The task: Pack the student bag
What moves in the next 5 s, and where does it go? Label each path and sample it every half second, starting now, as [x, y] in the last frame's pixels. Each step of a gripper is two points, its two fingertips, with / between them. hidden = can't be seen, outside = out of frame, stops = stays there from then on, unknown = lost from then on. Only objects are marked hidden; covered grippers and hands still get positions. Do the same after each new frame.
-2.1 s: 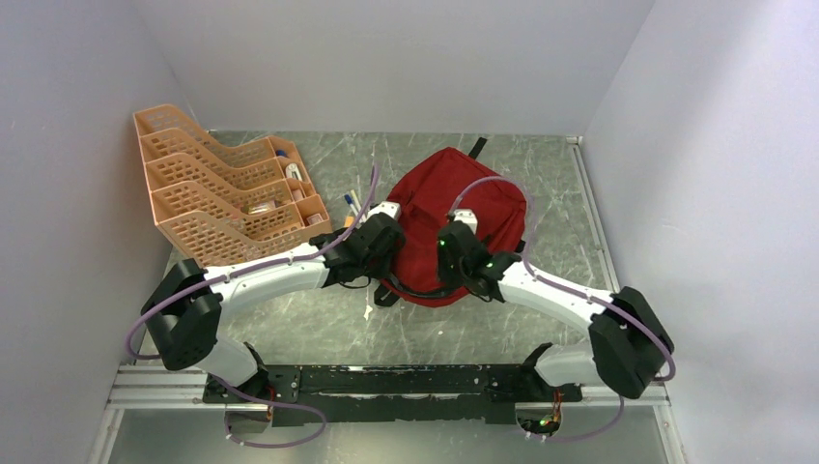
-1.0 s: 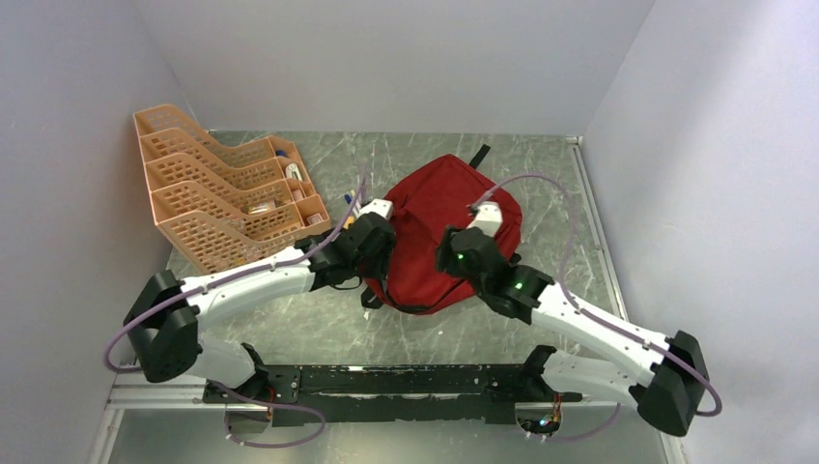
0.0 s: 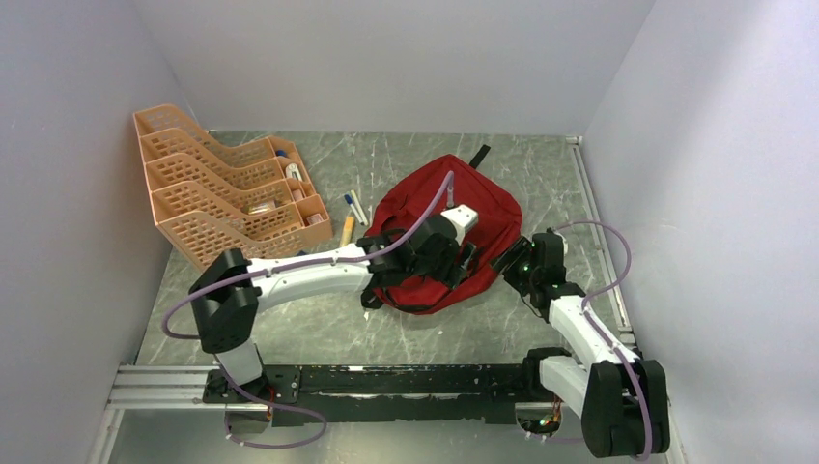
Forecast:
robot's left gripper: [446, 260]/[466, 275] [467, 269]/[484, 282] [471, 273]/[487, 284] [468, 269]/[483, 277] [470, 270]/[483, 275] [474, 271]/[482, 275] [477, 273]/[477, 273] [462, 277]/[462, 277] [452, 277]/[452, 277] [431, 278]/[431, 278] [400, 275]/[400, 275]
robot's right gripper: [491, 261]/[506, 275] [486, 270]/[491, 275] stops

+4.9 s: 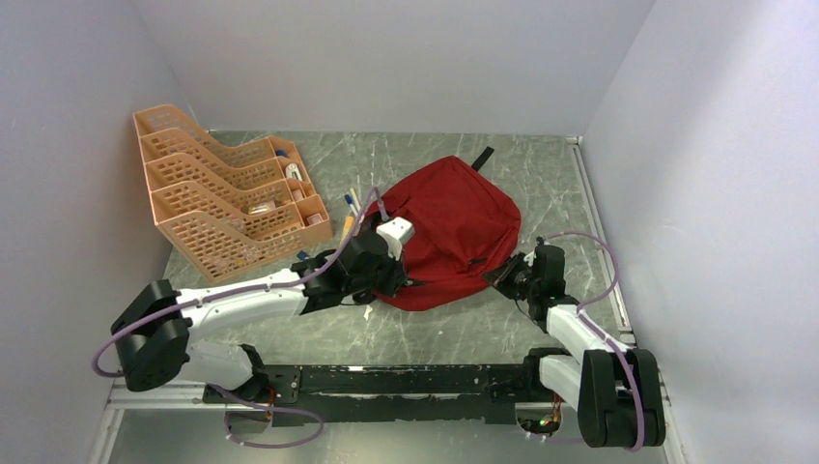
robot's left gripper: [406, 276]/[406, 276] [376, 266]/[376, 266] [378, 266]/[378, 266] [383, 265]/[383, 265] [380, 266]/[380, 266] [383, 264]/[383, 264] [385, 264]/[385, 264] [385, 265]/[385, 265] [379, 262]/[389, 265] [384, 263]/[385, 263] [383, 260]/[383, 260]
robot's right gripper: [485, 275]/[485, 275] [485, 274]/[486, 274] [496, 241]/[510, 249] [434, 253]/[448, 249] [396, 292]/[403, 270] [387, 286]/[392, 270] [380, 280]/[383, 270] [381, 271]/[381, 271] [380, 274]/[380, 274] [380, 274]/[380, 274] [385, 280]/[392, 263]

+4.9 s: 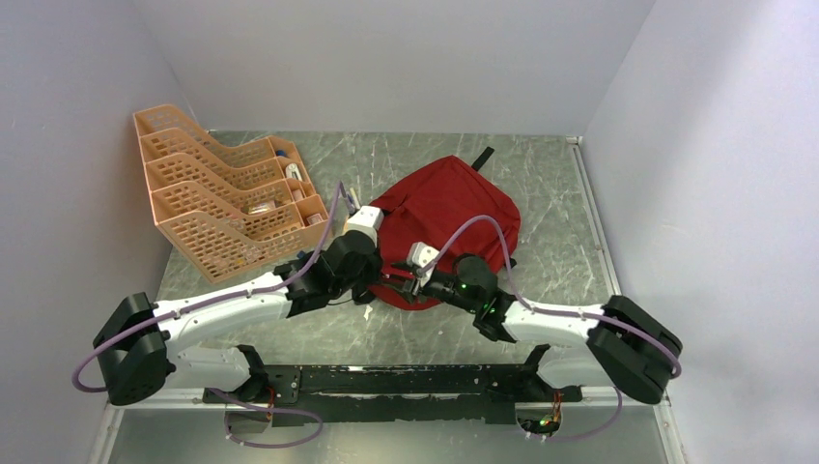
red backpack: [443, 233] [443, 233] [443, 233] [443, 233] [441, 235] [438, 238] [442, 244] [450, 253] stops
robot's left gripper: [383, 261]/[383, 261] [388, 258]/[388, 258] [391, 259]/[391, 259] [388, 254]/[388, 254] [373, 234]/[373, 234] [382, 216]/[382, 216] [406, 250]/[406, 250] [427, 269]/[427, 269] [413, 261]/[413, 261] [406, 257]/[406, 257] [405, 249]/[405, 249]
robot's right gripper: [383, 280]/[390, 265] [403, 280]/[411, 263] [397, 292]/[401, 276] [402, 286]/[402, 286] [406, 300]/[406, 300] [415, 312]/[415, 309] [414, 285]/[422, 268] [435, 277]/[447, 265] [413, 293]/[426, 276] [406, 294]/[412, 287] [403, 300]/[404, 299]

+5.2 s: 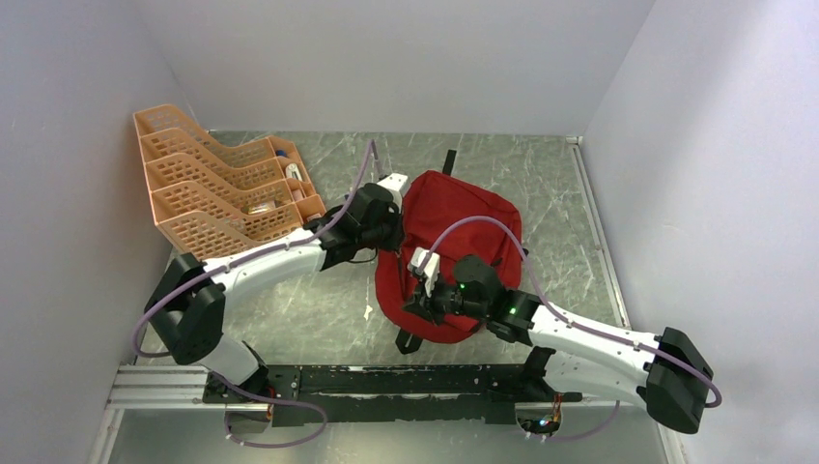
red backpack: [449, 256] [449, 256] [446, 262] [444, 265] [444, 265] [444, 265] [443, 267] [442, 269] [438, 277] [434, 285] [433, 288]
robot's left gripper: [405, 236]/[405, 236] [408, 227]/[408, 227] [400, 227]/[400, 227] [390, 231]/[390, 231] [390, 228]/[390, 228] [391, 229]/[391, 229] [392, 229]/[392, 229] [396, 232]/[396, 232] [401, 227]/[401, 227] [408, 212]/[408, 212] [411, 192]/[411, 192]
robot's right gripper: [401, 307]/[402, 306] [401, 308]/[402, 307] [402, 314]/[403, 313] [402, 326]/[405, 312] [385, 288]/[398, 276] [374, 279]/[390, 271] [377, 277]/[378, 277] [376, 287]/[376, 286] [377, 296]/[378, 295] [373, 308]/[374, 307] [375, 320]/[375, 320]

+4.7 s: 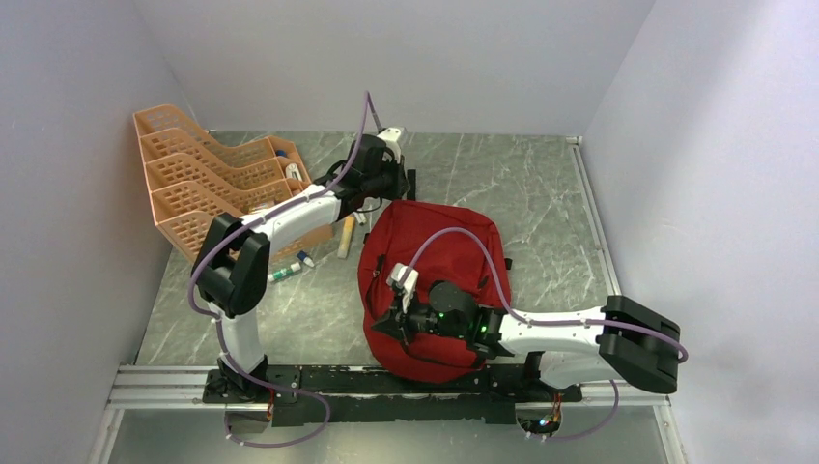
red backpack: [433, 288] [433, 288] [433, 288] [433, 288] [433, 288] [434, 282] [446, 259] [468, 230] [479, 219] stops
robot's left gripper: [412, 189]/[412, 189] [387, 197]/[399, 200] [356, 247]/[374, 250] [348, 256]/[370, 258] [335, 262]/[358, 263] [322, 255]/[346, 255] [317, 258]/[341, 258] [312, 259]/[338, 258] [308, 258]/[334, 257] stops
robot's right gripper: [371, 325]/[372, 324] [378, 316]/[378, 315] [373, 325]/[376, 319] [377, 308]/[387, 295] [405, 283]/[419, 276] [405, 289]/[414, 286] [436, 251]/[448, 251] [477, 216]/[491, 219] [492, 180]/[508, 186] [494, 175]/[512, 181] [465, 205]/[490, 211]

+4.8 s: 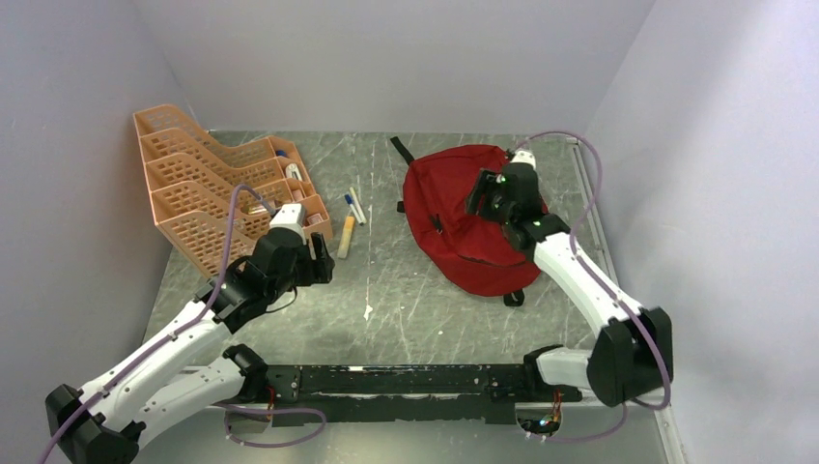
red backpack: [479, 219] [479, 219] [479, 219] [479, 219] [479, 219] [477, 220] [460, 225] [440, 231] stops
robot's left gripper: [306, 262]/[333, 262] [307, 263]/[333, 262] [311, 265]/[336, 265] [313, 265]/[337, 266] [313, 266]/[338, 266] [315, 268]/[339, 269] [316, 270]/[339, 271] [321, 261]/[347, 264] [380, 223]/[400, 236] [425, 224]/[441, 244] [451, 213]/[467, 235]
robot's right gripper: [469, 199]/[491, 204] [492, 196]/[514, 204] [510, 183]/[526, 190] [513, 189]/[518, 191] [520, 179]/[520, 179] [515, 184]/[515, 184] [456, 195]/[456, 195] [442, 210]/[442, 210] [459, 218]/[459, 218] [462, 207]/[462, 207] [458, 203]/[458, 203]

